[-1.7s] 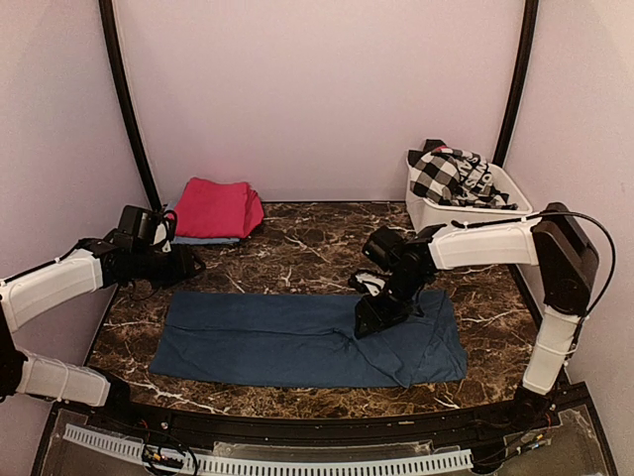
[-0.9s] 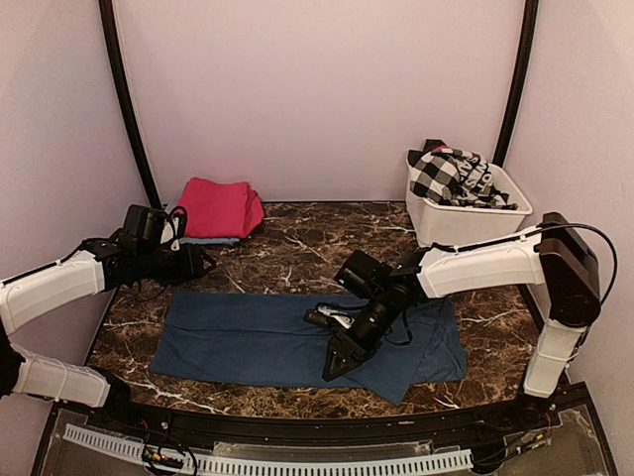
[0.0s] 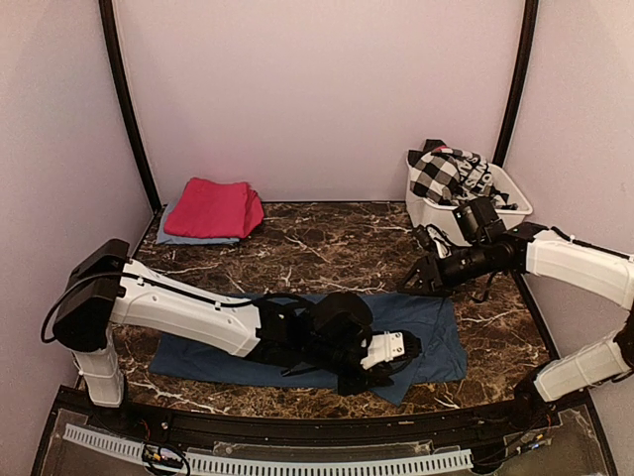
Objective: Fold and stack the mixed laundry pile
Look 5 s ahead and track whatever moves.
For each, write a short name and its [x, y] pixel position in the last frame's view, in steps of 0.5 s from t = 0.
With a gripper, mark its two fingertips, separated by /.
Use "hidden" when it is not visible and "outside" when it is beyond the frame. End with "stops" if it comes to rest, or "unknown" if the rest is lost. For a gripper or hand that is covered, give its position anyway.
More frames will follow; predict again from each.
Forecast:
dark blue T-shirt: [310, 339] [310, 339] [310, 339] [309, 339] [309, 338] [309, 338] [309, 338] [302, 334] [278, 325] [274, 314] [275, 308]
robot's left gripper: [389, 370]/[390, 382] [397, 399]/[395, 409] [398, 405]/[398, 406] [398, 382]/[398, 382] [390, 331]/[390, 331] [372, 306]/[379, 318] [321, 272]/[331, 278] [283, 311]/[287, 312] [245, 307]/[247, 307] [239, 295]/[247, 295] [250, 302]/[256, 303]
robot's right gripper: [398, 289]/[410, 291] [404, 287]/[415, 290] [405, 289]/[416, 292] [405, 289]/[416, 292] [406, 288]/[416, 291] [408, 297]/[418, 300] [385, 336]/[396, 336] [372, 345]/[384, 344] [341, 305]/[352, 302] [338, 263]/[350, 257] [341, 261]/[353, 257]

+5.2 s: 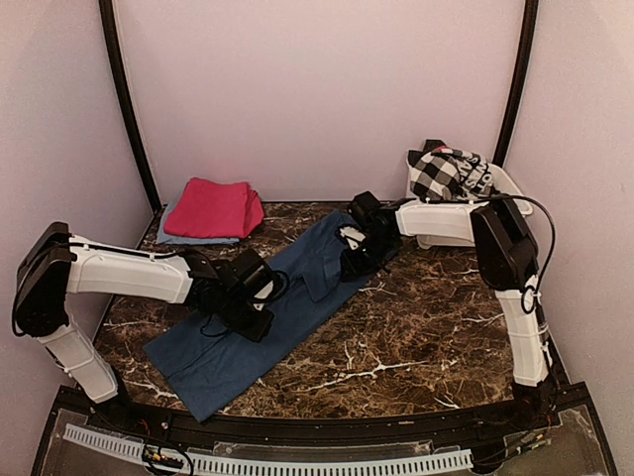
dark blue T-shirt: [275, 308] [293, 312] [305, 312] [307, 310] [307, 308] [309, 303] [311, 296] [313, 297] [318, 302] [323, 305] [323, 305]
robot's left gripper: [261, 330]/[266, 332] [312, 343]/[315, 345] [333, 319]/[337, 321] [294, 230]/[298, 230] [305, 250]/[309, 250] [276, 237]/[285, 236] [263, 310]/[271, 311] [295, 357]/[301, 360] [289, 369]/[301, 374] [250, 398]/[260, 400] [259, 409]/[268, 410]
robot's right gripper: [344, 279]/[356, 276] [346, 257]/[358, 253] [353, 239]/[365, 236] [343, 248]/[354, 248] [338, 262]/[349, 261] [338, 250]/[349, 248] [345, 252]/[358, 248] [357, 269]/[371, 265] [390, 323]/[403, 322] [389, 395]/[401, 394] [377, 412]/[389, 410]

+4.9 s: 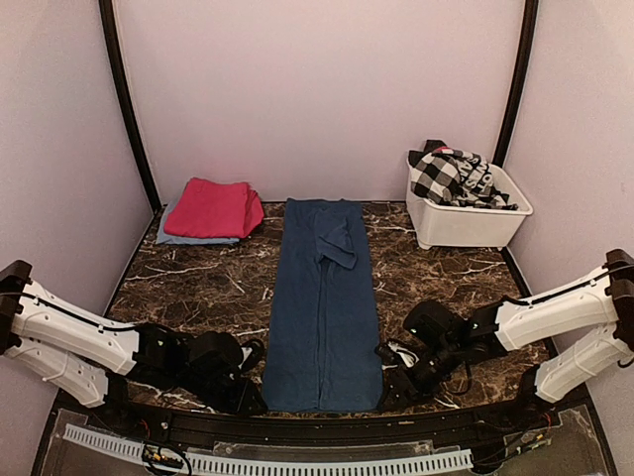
dark blue T-shirt: [323, 305] [323, 305] [322, 311] [323, 305] [323, 293] [323, 279] [324, 271] stops
robot's left gripper: [257, 409]/[266, 410] [265, 408]/[272, 409] [267, 413]/[268, 413] [273, 393]/[273, 393] [277, 348]/[278, 348] [281, 293]/[281, 293] [285, 269]/[286, 269] [288, 261]/[288, 261] [278, 258]/[291, 257] [257, 233]/[272, 230] [267, 253]/[281, 250]
robot's right gripper: [379, 410]/[391, 409] [374, 410]/[383, 409] [374, 416]/[375, 416] [368, 398]/[369, 398] [368, 349]/[369, 349] [366, 292]/[367, 292] [368, 271]/[369, 271] [361, 266]/[361, 266] [360, 260]/[372, 261] [366, 243]/[381, 243] [360, 256]/[373, 256]

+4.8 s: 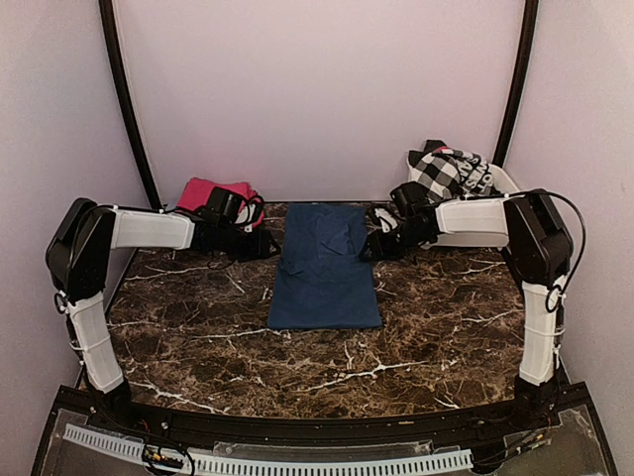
robot's left gripper: [265, 254]/[280, 251] [269, 257]/[284, 254] [273, 262]/[286, 260] [283, 259]/[283, 259] [281, 256]/[281, 256] [260, 248]/[286, 244] [287, 252]/[307, 242] [294, 265]/[310, 252] [291, 266]/[309, 255] [303, 317]/[321, 306] [264, 302]/[285, 292]
robot's right gripper: [361, 257]/[373, 257] [359, 257]/[369, 257] [365, 255]/[366, 255] [368, 256]/[369, 256] [371, 252]/[372, 252] [367, 233]/[385, 233] [342, 239]/[355, 249] [345, 255]/[358, 266] [343, 256]/[354, 264] [343, 309]/[355, 319] [371, 302]/[380, 307]

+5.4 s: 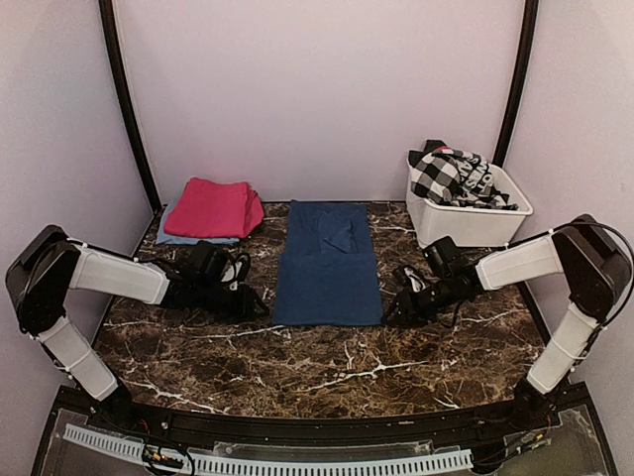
dark blue T-shirt: [328, 266] [328, 266] [328, 268] [328, 269] [329, 270] [329, 271] [330, 268] [331, 265] [328, 302] [326, 316] [323, 293]
robot's left gripper: [258, 316]/[269, 313] [269, 323]/[277, 321] [276, 323]/[276, 323] [271, 339]/[272, 339] [287, 325]/[287, 325] [291, 283]/[292, 283] [294, 245]/[294, 245] [296, 257]/[297, 257] [287, 304]/[288, 303] [270, 297]/[270, 297] [269, 258]/[269, 258]
robot's right gripper: [383, 321]/[391, 323] [380, 321]/[385, 322] [380, 323]/[380, 323] [383, 336]/[384, 337] [376, 323]/[377, 323] [370, 275]/[370, 275] [364, 238]/[365, 238] [362, 256]/[363, 256] [367, 302]/[368, 302] [379, 302]/[380, 302] [372, 256]/[372, 256]

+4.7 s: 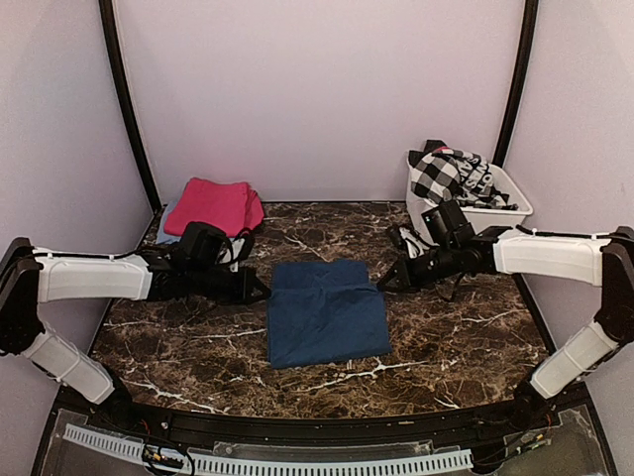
dark blue T-shirt: [326, 313] [321, 283] [327, 304] [324, 337] [321, 355] [321, 355] [321, 355] [321, 355] [323, 349] [322, 343] [322, 339]
robot's left gripper: [269, 293]/[269, 293] [274, 260]/[274, 260] [277, 285]/[277, 285] [265, 345]/[267, 345] [257, 291]/[276, 306] [308, 320]/[309, 335] [324, 332]/[324, 348] [324, 341]/[324, 349] [327, 318]/[327, 319] [319, 292]/[319, 293] [319, 290]/[319, 293]
robot's right gripper: [378, 287]/[379, 287] [366, 258]/[367, 258] [366, 284]/[367, 284] [381, 346]/[386, 346] [364, 288]/[379, 288] [320, 274]/[326, 274] [316, 297]/[321, 298] [316, 299]/[321, 299] [316, 302]/[319, 302] [315, 306]/[318, 306] [325, 291]/[331, 291]

